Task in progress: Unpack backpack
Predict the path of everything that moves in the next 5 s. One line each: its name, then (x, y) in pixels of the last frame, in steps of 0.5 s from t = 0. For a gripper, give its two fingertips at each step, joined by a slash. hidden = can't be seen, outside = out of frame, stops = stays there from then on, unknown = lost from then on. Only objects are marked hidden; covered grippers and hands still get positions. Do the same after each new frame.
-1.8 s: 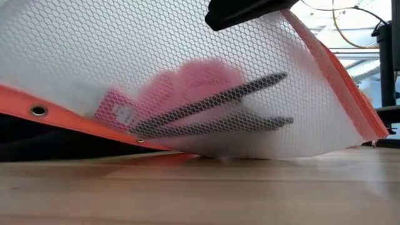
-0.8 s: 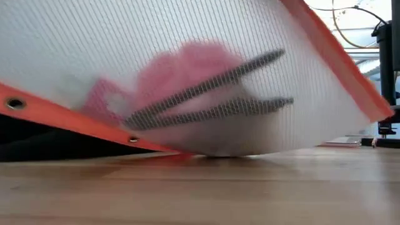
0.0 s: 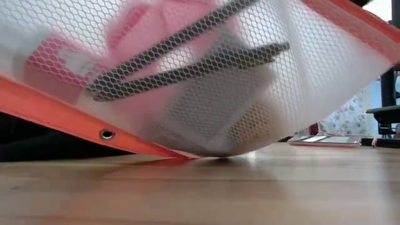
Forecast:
mesh pouch with orange trim: (178, 34) (172, 22) (179, 22) (186, 22) (195, 22) (206, 26) (219, 31) (229, 35) (234, 38) (234, 40) (225, 41)

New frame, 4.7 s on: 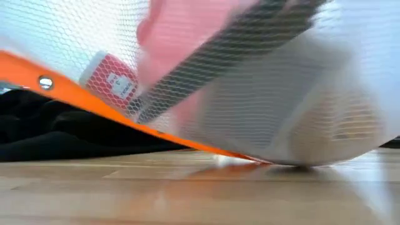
mesh pouch with orange trim: (234, 41) (219, 41) (212, 50) (262, 54) (312, 59) (320, 59) stops
black backpack: (88, 126) (88, 126) (88, 126) (88, 126) (88, 126) (88, 126) (88, 126) (112, 126) (134, 127) stops
left gripper: outside outside outside outside (156, 29)/(150, 27) (135, 69)/(129, 68) (107, 120)/(102, 119) (123, 114)/(118, 112) (144, 99)/(138, 99) (141, 92)/(132, 92) (130, 98)/(123, 98)

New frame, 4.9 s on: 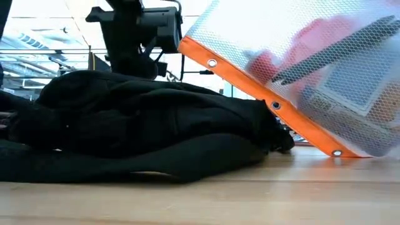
mesh pouch with orange trim: (320, 59) (323, 61) (323, 61) (322, 62) (322, 63) (324, 65) (325, 67) (326, 67) (262, 28) (206, 32) (171, 48)
left gripper: (132, 100)/(126, 100) (119, 89)/(112, 89) (126, 91)/(119, 91) (144, 90)/(135, 90) (157, 90)/(149, 90) (155, 94)/(148, 94) (153, 99)/(147, 99) (153, 84)/(148, 84) (149, 71)/(144, 71) (128, 55)/(124, 55) (124, 40)/(121, 40)

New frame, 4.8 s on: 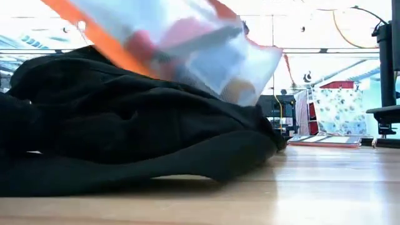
mesh pouch with orange trim: (172, 34) (170, 67) (165, 92) (149, 91) (143, 94) (141, 95) (134, 95) (127, 94) (119, 91) (138, 95) (157, 100)
black backpack: (128, 125) (139, 121) (144, 118) (137, 121) (136, 122) (136, 122) (128, 120) (123, 120) (116, 117) (118, 120) (120, 123)
left gripper: (116, 45)/(112, 45) (138, 32)/(134, 33) (155, 22)/(150, 23) (154, 22)/(149, 22) (154, 22)/(149, 23) (154, 23)/(149, 24) (154, 24)/(149, 24) (154, 24)/(150, 25) (158, 25)/(153, 26) (160, 21)/(155, 22) (161, 17)/(156, 18)
right gripper: (191, 47)/(194, 45) (184, 76)/(183, 73) (177, 93)/(173, 88) (199, 62)/(200, 56) (225, 72)/(226, 67) (239, 108)/(235, 103) (226, 111)/(223, 107) (212, 99)/(209, 94) (188, 67)/(184, 63) (215, 80)/(208, 72) (243, 92)/(231, 82)

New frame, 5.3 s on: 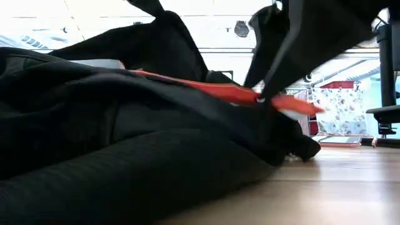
mesh pouch with orange trim: (169, 103) (148, 92) (126, 81) (114, 73) (139, 78) (164, 83) (150, 79) (128, 71) (105, 64) (94, 67) (88, 72)
black backpack: (122, 125) (120, 125) (117, 125) (117, 125) (127, 123) (136, 122) (136, 122) (134, 122) (132, 122) (123, 123) (112, 125)
left gripper: (162, 14)/(157, 16) (166, 11)/(161, 12) (169, 8)/(164, 8) (171, 5)/(166, 5) (172, 2)/(166, 3) (172, 0)/(166, 0) outside outside outside outside outside
right gripper: (260, 100)/(245, 88) (233, 73)/(223, 63) (206, 46)/(200, 38) (194, 27)/(191, 21) (247, 40)/(232, 34) (299, 54)/(273, 47) (274, 57)/(254, 51) (229, 59)/(220, 53) (184, 60)/(186, 55) (185, 75)/(185, 70) (197, 94)/(193, 89)

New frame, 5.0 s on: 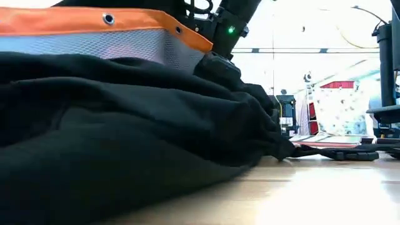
mesh pouch with orange trim: (88, 72) (84, 54) (88, 59) (88, 59) (100, 66) (131, 81) (138, 86) (120, 92) (116, 96) (116, 97) (116, 103)
left gripper: outside outside outside outside outside (150, 6)/(144, 7) (151, 7)/(145, 8) (161, 1)/(155, 3) stops
right gripper: (197, 94)/(193, 89) (185, 75)/(180, 70) (191, 82)/(187, 77) (195, 77)/(191, 72) (205, 60)/(203, 55) (225, 26)/(227, 21) (240, 71)/(227, 64) (216, 103)/(203, 95) (198, 92)/(192, 87) (174, 80)/(176, 74) (178, 103)/(172, 94)

